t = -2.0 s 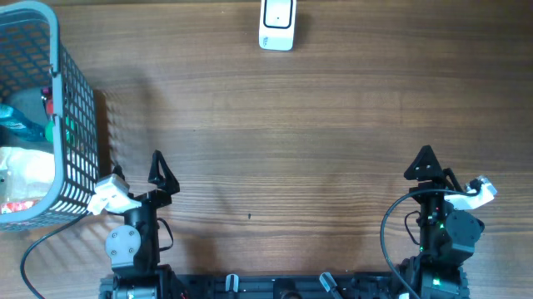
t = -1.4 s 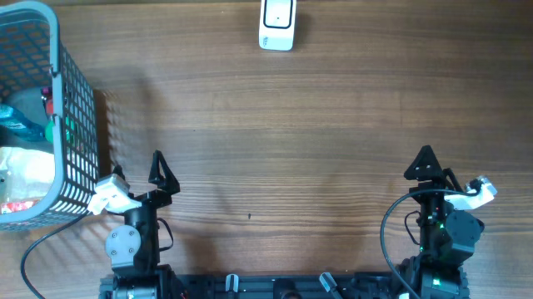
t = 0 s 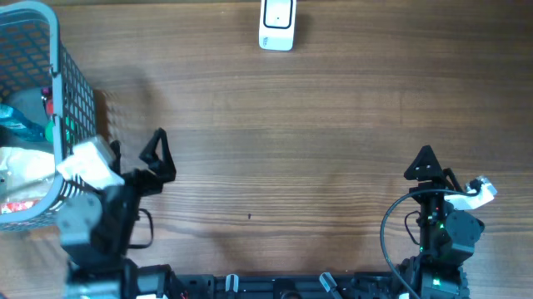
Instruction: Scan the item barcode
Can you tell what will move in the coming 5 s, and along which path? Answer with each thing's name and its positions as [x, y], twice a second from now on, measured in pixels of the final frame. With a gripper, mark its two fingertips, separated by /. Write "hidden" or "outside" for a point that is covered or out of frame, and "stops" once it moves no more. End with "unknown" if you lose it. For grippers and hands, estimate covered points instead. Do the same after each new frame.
blue Listerine mouthwash bottle: [18, 123] hidden hidden [18, 123] [18, 123] [18, 123] [21, 120] [27, 117] stops
robot's left gripper: [119, 141]/[160, 130] [99, 105]/[145, 87] [37, 91]/[79, 53] outside outside outside outside outside/[1, 83] outside outside/[23, 69] outside/[43, 87]

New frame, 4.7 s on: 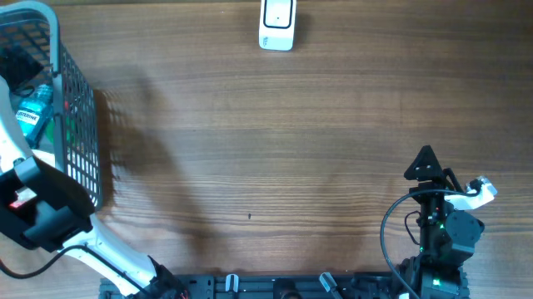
blue Listerine mouthwash bottle: [31, 116] [31, 117] [32, 118] [32, 118] [32, 119] [32, 118] [32, 118] [30, 117] [22, 113] [15, 108] [7, 97]
robot's left gripper: outside/[26, 70] outside/[47, 86] [7, 108]/[50, 110] [15, 105]/[56, 110] [18, 101]/[58, 106] [19, 102]/[59, 105] [16, 110]/[54, 111] [28, 112]/[51, 112] [28, 112]/[50, 109] [20, 108]/[42, 101] outside

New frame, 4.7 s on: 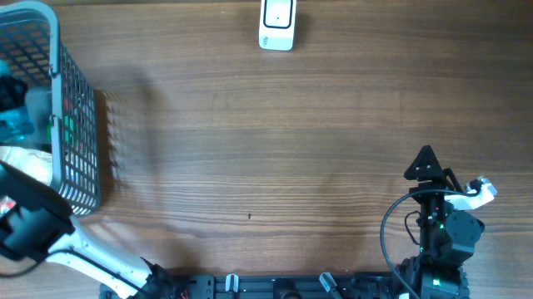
blue Listerine mouthwash bottle: [12, 106] [5, 91] [36, 58] [91, 39] [151, 42] [195, 64] [221, 94] [223, 118] [224, 129] stops
robot's left gripper: outside/[20, 85] outside [5, 20]/[28, 17] outside/[122, 2] [145, 7]/[158, 14] [215, 35]/[238, 44] [223, 87]/[244, 92] [222, 118]/[241, 123] [207, 121]/[240, 131] [66, 5]/[135, 2] outside

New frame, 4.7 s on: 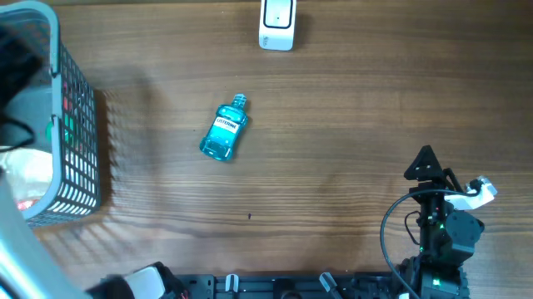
small jar with green lid: [60, 131] [60, 131] [60, 131] [60, 131] [59, 131] [40, 124] [96, 107] [172, 89] [239, 84] [262, 125] [259, 141]
robot's left gripper: outside/[11, 40] outside/[9, 81] [60, 152]/[56, 112] [70, 151]/[66, 121] [68, 147]/[65, 126] [45, 141]/[38, 117] [21, 93]/[5, 64] [132, 64]/[130, 34] [229, 91]/[242, 70] [248, 126]/[270, 116] [242, 143]/[277, 136]

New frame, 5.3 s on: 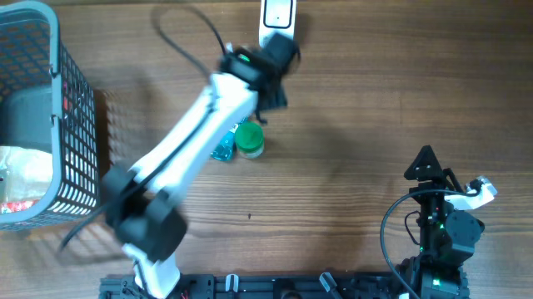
white and brown snack pouch: [25, 173] [25, 173] [25, 173] [25, 173] [25, 173] [24, 175] [23, 177] [25, 172] [28, 153] [26, 103] [30, 59]
robot's left gripper: [226, 109]/[268, 99] outside/[28, 19] outside [27, 167]/[27, 129] [52, 181]/[56, 149] [65, 187]/[68, 178] [62, 192]/[62, 191] [51, 173]/[51, 172] [42, 143]/[42, 142] [16, 106]/[15, 105] outside

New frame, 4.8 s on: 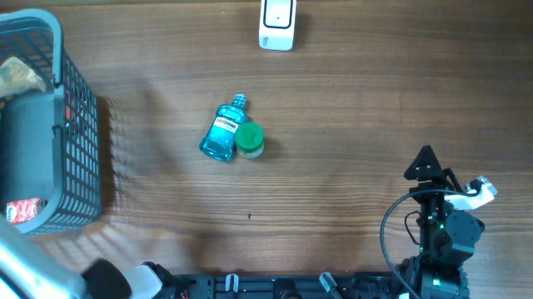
white and brown snack pouch: [15, 78] [52, 30] [186, 42] [320, 54] [333, 80] [313, 101] [299, 111] [290, 99] [288, 101] stops
robot's left gripper: outside [43, 26]/[43, 25] [251, 5]/[252, 4] [338, 69]/[339, 69] [328, 105]/[328, 105] [298, 122]/[298, 122] [291, 124]/[307, 121] [275, 96]/[298, 92] [258, 81]/[289, 77] [157, 15]/outside outside

